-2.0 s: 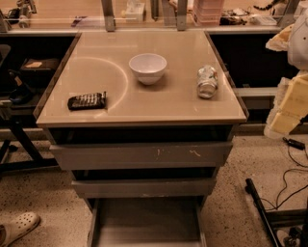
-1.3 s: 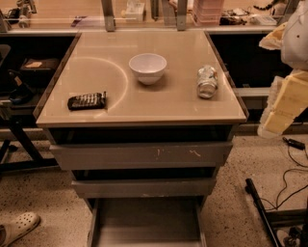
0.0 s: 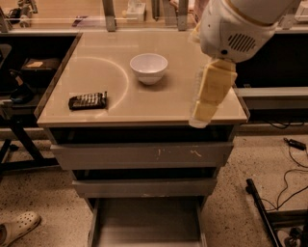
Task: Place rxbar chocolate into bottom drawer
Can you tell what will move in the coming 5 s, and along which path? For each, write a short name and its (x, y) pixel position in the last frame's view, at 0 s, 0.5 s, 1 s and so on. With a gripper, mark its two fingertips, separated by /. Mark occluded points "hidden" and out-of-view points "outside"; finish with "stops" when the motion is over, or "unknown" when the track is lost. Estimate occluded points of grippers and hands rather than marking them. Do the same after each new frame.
robot gripper with yellow fingers: (197, 124)/(191, 38) (159, 112)/(156, 33) (145, 107)/(142, 30) (130, 103)/(128, 33) (113, 93)/(113, 35) (109, 95)/(110, 41) (101, 103)/(103, 52) (92, 108)/(95, 61) (82, 113)/(87, 69) (82, 112)/(86, 80) (83, 112)/(86, 92)

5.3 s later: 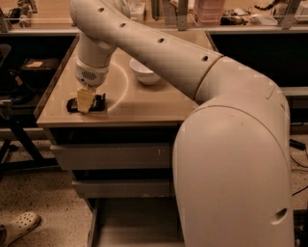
dark rxbar chocolate bar: (86, 104) (92, 106) (97, 107) (103, 116) (108, 137) (109, 152) (115, 182) (119, 194) (125, 208) (132, 218) (135, 221)
robot gripper with yellow fingers: (83, 111)/(85, 99) (87, 114)/(90, 102) (92, 116)/(95, 104) (97, 125)/(100, 113) (101, 147)/(105, 135) (102, 163)/(106, 150) (107, 192)/(112, 180) (111, 203)/(116, 192) (118, 215)/(122, 205) (125, 224)/(129, 216) (128, 227)/(132, 219)

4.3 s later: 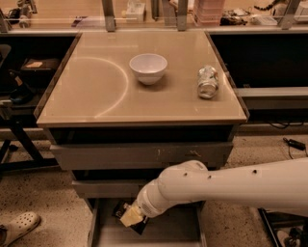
dark rxbar chocolate bar: (131, 217) (134, 220) (137, 224) (141, 227) (146, 231) (144, 238) (142, 236) (139, 233) (138, 233) stops
robot gripper with yellow fingers: (124, 223)/(128, 215) (127, 226)/(131, 218) (131, 228)/(134, 221) (135, 231)/(138, 224) (140, 233)/(142, 227) (138, 241)/(141, 234) (136, 237)/(139, 231) (133, 234)/(136, 229) (132, 233)/(135, 228) stops

